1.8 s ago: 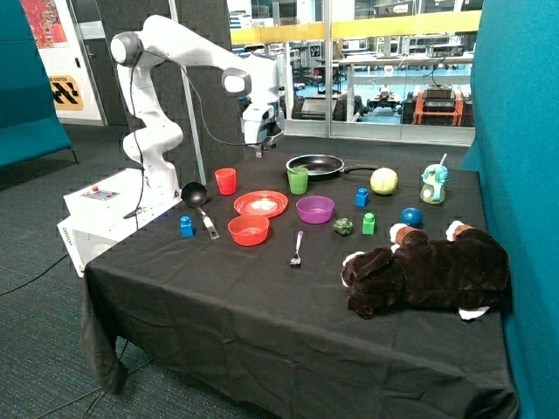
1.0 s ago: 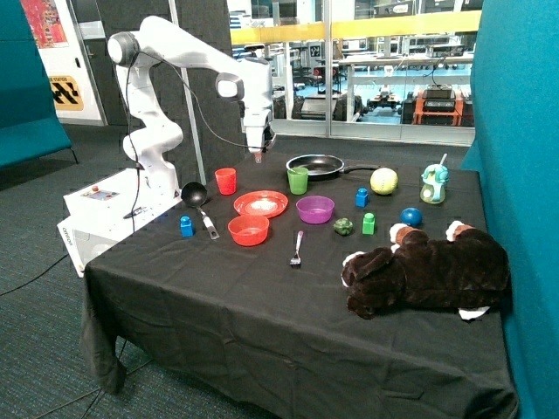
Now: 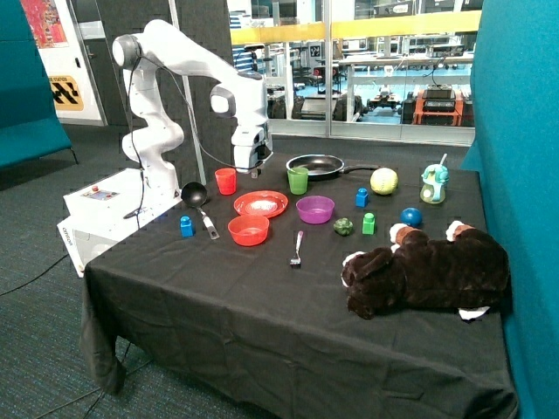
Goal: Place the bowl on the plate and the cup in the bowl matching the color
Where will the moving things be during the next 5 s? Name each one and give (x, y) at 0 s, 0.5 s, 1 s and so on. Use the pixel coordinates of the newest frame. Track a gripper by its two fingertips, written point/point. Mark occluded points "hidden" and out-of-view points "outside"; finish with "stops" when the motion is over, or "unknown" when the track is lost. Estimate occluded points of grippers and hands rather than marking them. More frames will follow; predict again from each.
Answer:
gripper: (256, 177)/(258, 175) (256, 187)/(259, 185) (255, 198)/(260, 194) (255, 205)/(259, 201) (255, 211)/(259, 207) (254, 214)/(258, 211) (253, 218)/(256, 214) stops

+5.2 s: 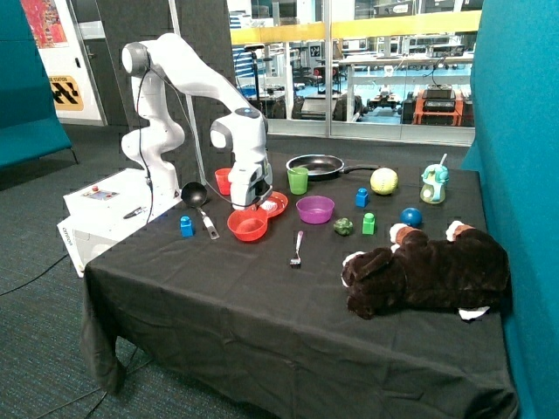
red bowl: (247, 223) (253, 208) (256, 196) (258, 188) (258, 190) (259, 195) stops
gripper: (255, 209)/(256, 209) (262, 191)/(262, 191) (261, 180)/(261, 179) (258, 178)/(258, 178) (258, 179)/(258, 179) (259, 182)/(259, 178) (259, 182)/(259, 176) (254, 174)/(254, 167) (242, 173)/(242, 168) (231, 170)/(232, 166) (225, 165)/(225, 164)

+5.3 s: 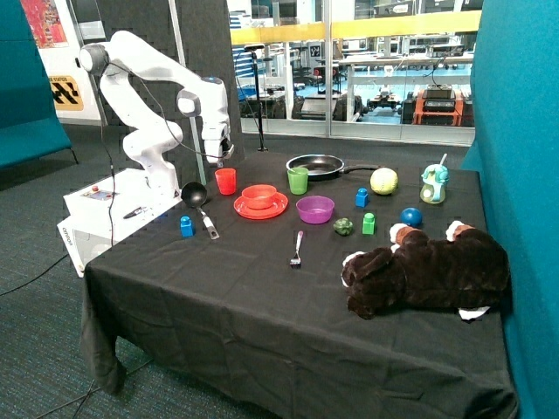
red cup: (226, 181) (226, 181) (226, 181) (226, 181) (226, 181) (226, 181) (226, 181) (226, 181) (227, 181) (228, 180) (237, 171)
gripper: (222, 167)/(222, 167) (225, 172)/(225, 172) (229, 174)/(229, 174) (224, 179)/(227, 173) (221, 181)/(224, 175) (221, 182)/(224, 177) (224, 182)/(226, 178) (226, 180)/(226, 180) (226, 180)/(226, 180) (226, 180)/(226, 179) (234, 171)/(234, 171)

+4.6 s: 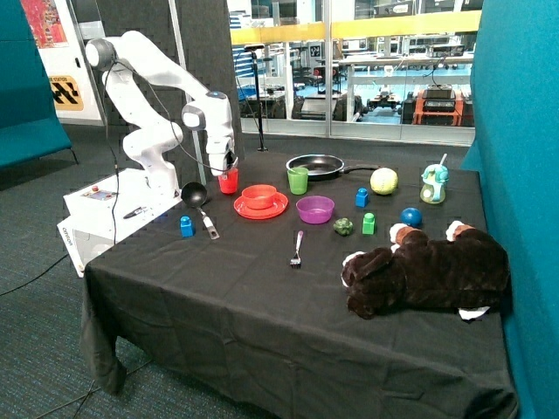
red cup: (228, 180) (239, 169) (255, 163) (258, 170) (260, 176) (262, 182) (261, 186) stops
gripper: (227, 179)/(227, 178) (238, 169)/(238, 168) (253, 161)/(253, 161) (257, 163)/(258, 163) (258, 174)/(258, 174) (258, 180)/(258, 180) (257, 184)/(257, 184) (256, 186)/(256, 186) (253, 189)/(258, 184) (251, 188)/(259, 180) (249, 182)/(257, 174)

